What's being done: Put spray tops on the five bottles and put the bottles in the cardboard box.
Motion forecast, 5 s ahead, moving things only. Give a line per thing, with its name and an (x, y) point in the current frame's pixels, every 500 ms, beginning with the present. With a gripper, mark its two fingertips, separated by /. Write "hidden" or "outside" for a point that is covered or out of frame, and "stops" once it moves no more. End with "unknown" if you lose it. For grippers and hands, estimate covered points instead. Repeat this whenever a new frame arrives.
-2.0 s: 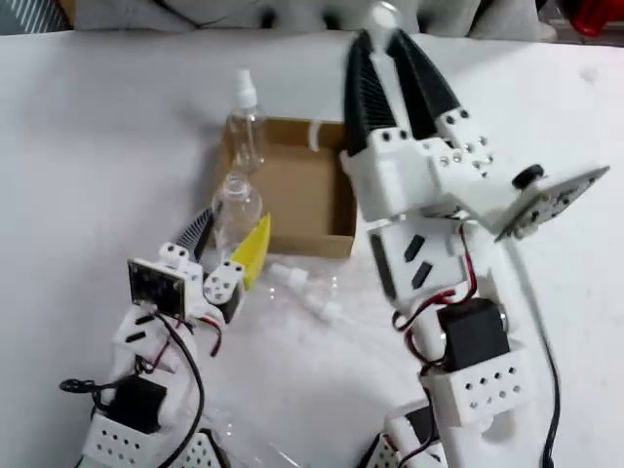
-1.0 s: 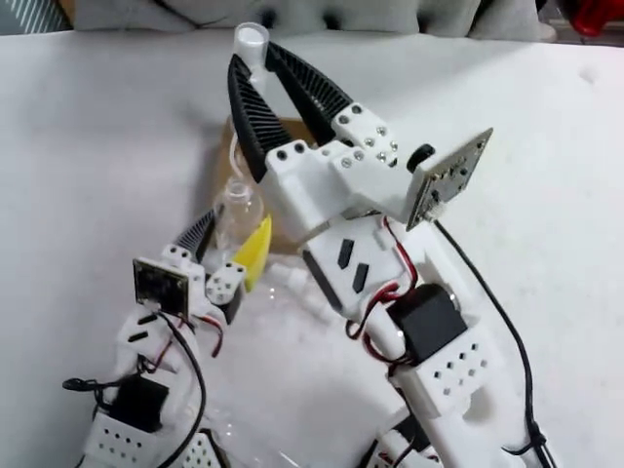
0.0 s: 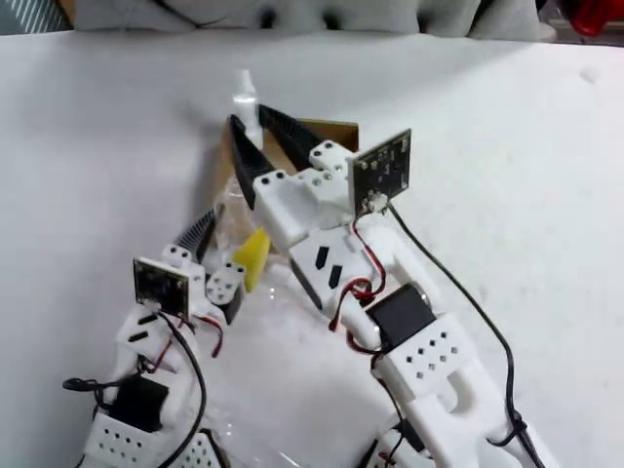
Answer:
clear plastic bottle: (238, 223) (238, 223) (238, 223) (236, 224) (228, 219) (224, 209) (234, 205) (237, 207) (243, 221) (247, 233) (239, 222)
white spray top: (248, 123) (235, 152) (236, 164) (231, 170) (219, 163) (207, 150) (206, 141) (207, 144) (206, 182) (203, 217) (199, 206)
left gripper: (220, 206)/(270, 216) (220, 206)/(270, 216) (220, 206)/(270, 216) (218, 207)/(268, 217) (208, 204)/(259, 213) (202, 196)/(253, 200) (212, 193)/(257, 189) (215, 196)/(259, 191) (215, 214)/(264, 208) (212, 228)/(268, 222) (204, 215)/(261, 212)
right gripper: (233, 115)/(259, 105) (218, 146)/(244, 134) (242, 149)/(277, 129) (284, 167)/(314, 151) (311, 214)/(321, 212) (284, 252)/(294, 246) (242, 287)/(253, 273) (231, 296)/(244, 275) (239, 297)/(253, 273) (251, 293)/(263, 272) (267, 271)/(275, 267)

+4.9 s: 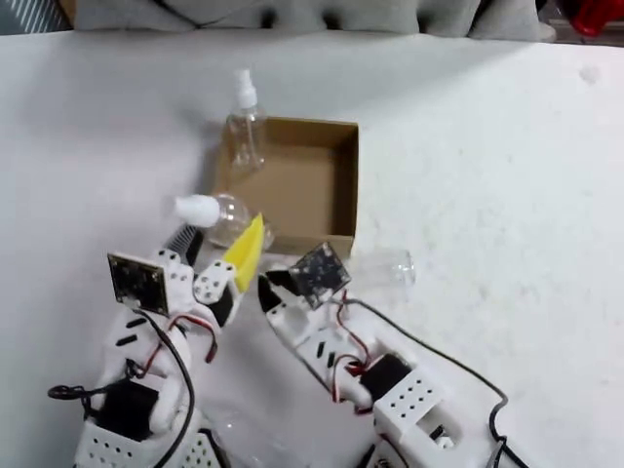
clear plastic bottle: (239, 223) (239, 216) (241, 207) (241, 184) (240, 160) (239, 152) (243, 161) (241, 164) stops
white spray top: (198, 210) (206, 193) (211, 181) (212, 154) (213, 129) (216, 117) (225, 122) (222, 122) (221, 122) (224, 124) (227, 127)
left gripper: (202, 218)/(261, 214) (211, 204)/(261, 206) (215, 195)/(265, 197) (216, 169)/(266, 171) (219, 149)/(264, 151) (217, 140)/(260, 141) (222, 147)/(264, 149) (219, 147)/(260, 149) (217, 147)/(258, 149) (216, 148)/(264, 151) (214, 149)/(271, 153)
right gripper: (260, 276)/(268, 272) (294, 250)/(302, 248) (309, 238)/(318, 235) (313, 236)/(321, 234) (323, 232)/(331, 229) stops

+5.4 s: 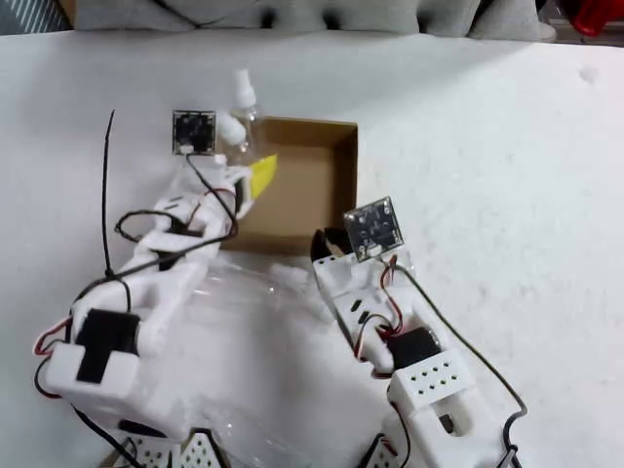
clear plastic bottle: (253, 441) (253, 441) (253, 441) (253, 441) (253, 441) (253, 441) hidden hidden (246, 435) (227, 409) (197, 366)
left gripper: (213, 149)/(277, 155) (200, 166)/(268, 171) (182, 203)/(258, 214) (107, 234)/(149, 227) outside outside outside outside outside outside outside
right gripper: (318, 230)/(327, 228) (318, 230)/(327, 228) (318, 230)/(327, 228) (325, 229)/(333, 227) (297, 304)/(305, 292) (269, 379)/(277, 357) (252, 420)/(263, 390) (239, 454)/(253, 416) (232, 452)/(249, 415) (209, 415)/(232, 383) (175, 362)/(207, 337)

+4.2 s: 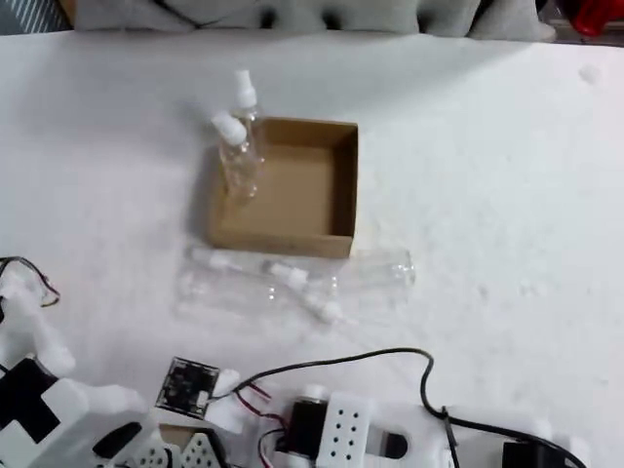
clear plastic bottle: (246, 435) (215, 392) (184, 348) (159, 314) (155, 312) stops
left gripper: outside outside outside outside outside (5, 256)/(32, 248) (117, 276)/(142, 272) (122, 292)/(177, 295) (123, 291)/(182, 292) (125, 290)/(185, 290) (130, 290)/(201, 294)
right gripper: (230, 448)/(248, 411) (196, 394)/(222, 365) (161, 340)/(197, 318) (143, 290)/(182, 273) (191, 253)/(212, 237) (377, 221)/(390, 216) (402, 265)/(412, 260) stops

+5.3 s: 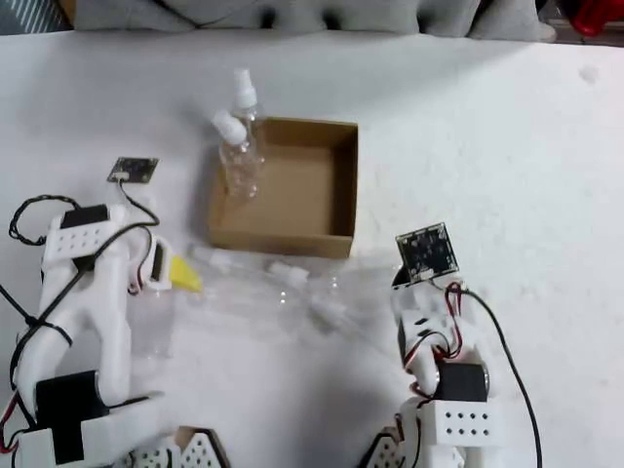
clear plastic bottle: (152, 311) (152, 311) (152, 311) (149, 307) (137, 272) (113, 248) stops
left gripper: (131, 285)/(202, 290) (132, 287)/(201, 292) (133, 290)/(202, 296) (132, 286)/(180, 293) (114, 256)/(159, 254) (84, 239)/(126, 226) stops
right gripper: (402, 268)/(411, 263) (402, 268)/(411, 263) (402, 268)/(411, 263) (402, 268)/(411, 263) (402, 266)/(412, 261) (372, 307)/(385, 297) (334, 323)/(351, 303) (321, 326)/(341, 301) (319, 321)/(340, 298) (317, 317)/(333, 300) (343, 313)/(357, 299)

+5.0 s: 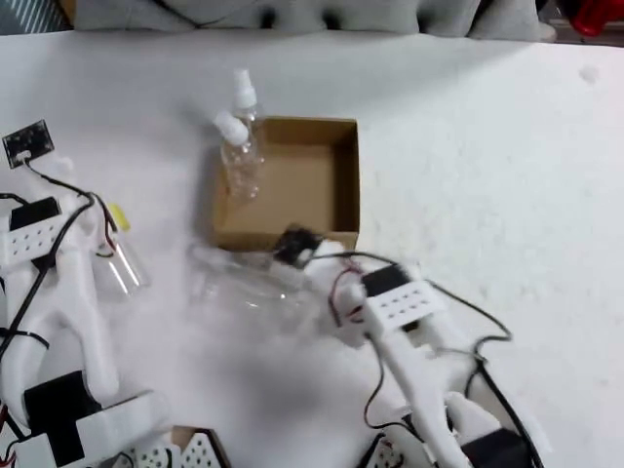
clear plastic bottle: (116, 249) (116, 249) (118, 254) (118, 254) (118, 254) (122, 253) (150, 246) (194, 227) (208, 214) (229, 199) (251, 202)
white spray top: hidden hidden hidden hidden hidden hidden hidden hidden hidden (319, 33) (256, 27)
left gripper: (86, 241)/(128, 228) (86, 241)/(128, 228) (88, 244)/(131, 232) (88, 244)/(131, 232) (88, 244)/(131, 232) (92, 240)/(135, 229) (120, 221)/(165, 215) (167, 205)/(217, 200) (177, 202)/(223, 202) (177, 198)/(200, 200) (179, 198)/(188, 201)
right gripper: (343, 313)/(357, 299) (476, 303)/(491, 296) (507, 302)/(522, 296) (513, 298)/(528, 293) (520, 294)/(533, 289) (528, 287)/(542, 283) (540, 269)/(555, 265) (524, 249)/(542, 245) (459, 190)/(484, 185) (343, 80)/(381, 72) (229, 27)/(279, 10)

